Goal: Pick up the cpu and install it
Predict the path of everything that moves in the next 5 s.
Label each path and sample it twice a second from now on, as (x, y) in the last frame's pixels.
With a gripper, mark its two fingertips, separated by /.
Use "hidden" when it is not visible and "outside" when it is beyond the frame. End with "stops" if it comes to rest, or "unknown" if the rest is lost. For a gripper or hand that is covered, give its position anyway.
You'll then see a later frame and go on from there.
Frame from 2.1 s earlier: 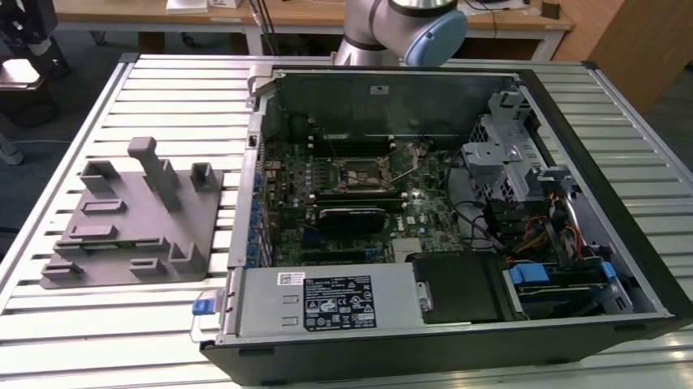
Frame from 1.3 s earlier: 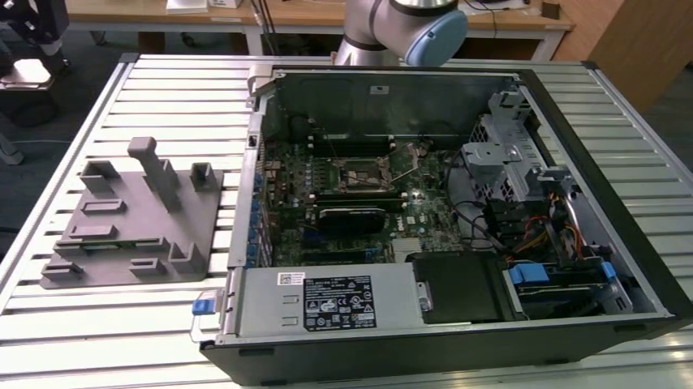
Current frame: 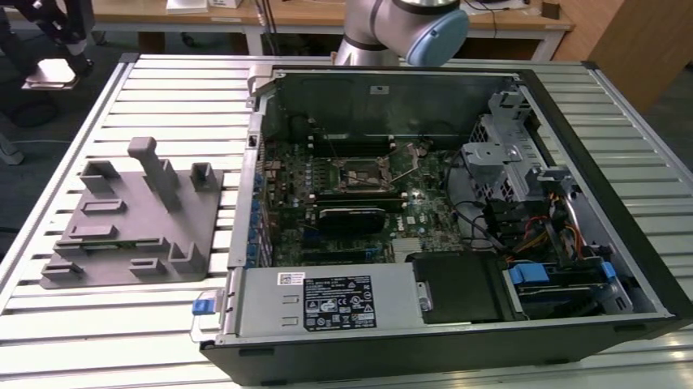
square silver CPU: (51, 73) (66, 73) (86, 72) (107, 71) (129, 70) (150, 69) (165, 68) (179, 68) (194, 67) (210, 67) (228, 66)
gripper: (87, 104)/(44, 105) (99, 103)/(57, 104) (119, 102)/(76, 103) (138, 100)/(96, 101) (155, 98)/(114, 99) (174, 97)/(133, 97) (190, 95)/(150, 96) (205, 94)/(165, 94) (218, 93)/(179, 93) (231, 91)/(192, 92) (246, 89)/(207, 90)

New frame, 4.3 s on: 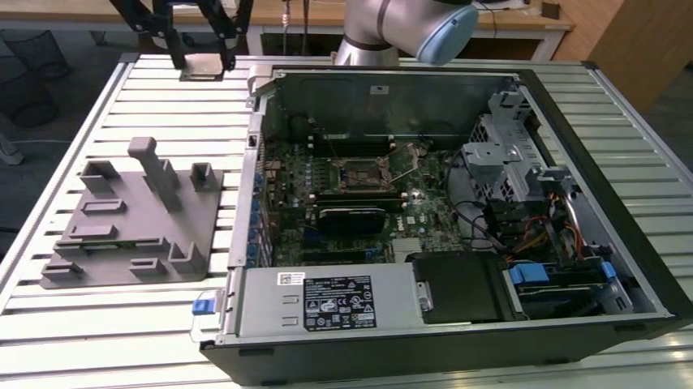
square silver CPU: (202, 67) (221, 66) (239, 66) (257, 65) (272, 65) (287, 65) (301, 65) (311, 66) (322, 67) (333, 68) (337, 68)
gripper: (226, 92)/(186, 92) (240, 90)/(201, 90) (256, 88)/(218, 89) (272, 87)/(234, 88) (289, 86)/(251, 87) (305, 86)/(268, 87) (321, 86)/(284, 87) (332, 87)/(296, 87) (345, 87)/(309, 88) (352, 88)/(316, 88) (353, 88)/(317, 88)

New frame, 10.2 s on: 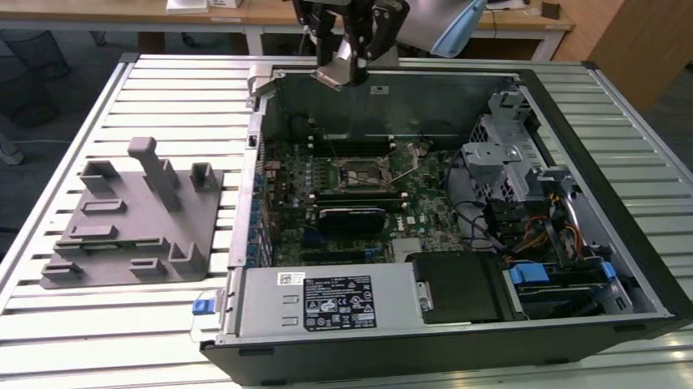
gripper: (354, 101)/(326, 85) (353, 102)/(327, 85) (352, 104)/(329, 86) (352, 105)/(331, 86) (351, 107)/(332, 86) (350, 108)/(334, 87) (349, 109)/(336, 87) (348, 110)/(337, 88) stops

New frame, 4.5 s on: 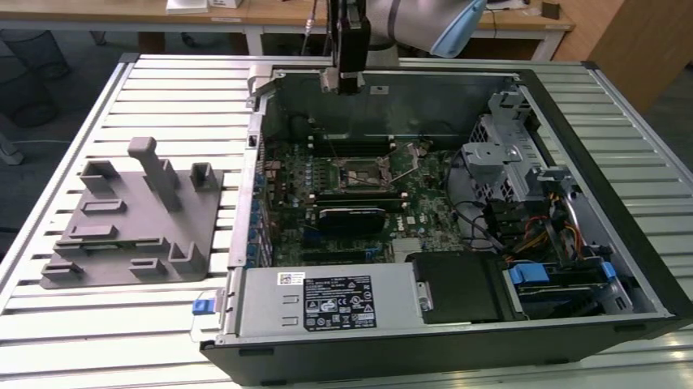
square silver CPU: (343, 79) (346, 82) (349, 85) (351, 89) (354, 92) (358, 94) (360, 96) (361, 97) (361, 99) (361, 102) (362, 106)
gripper: (345, 112)/(340, 89) (346, 112)/(342, 89) (349, 114)/(345, 91) (352, 118)/(347, 95) (356, 122)/(349, 100) (363, 124)/(356, 102) (364, 126)/(358, 104) (363, 128)/(358, 106) (363, 128)/(358, 107) (362, 131)/(359, 110) (363, 134)/(361, 112)

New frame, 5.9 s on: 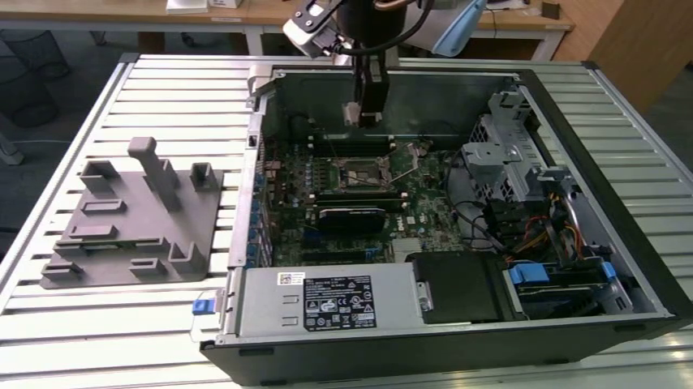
square silver CPU: (363, 112) (364, 115) (364, 118) (365, 121) (365, 124) (366, 126) stops
gripper: (365, 141)/(361, 119) (366, 143)/(362, 121) (367, 145)/(363, 124) (368, 148)/(363, 127) (369, 150)/(365, 129) (369, 153)/(365, 132) stops

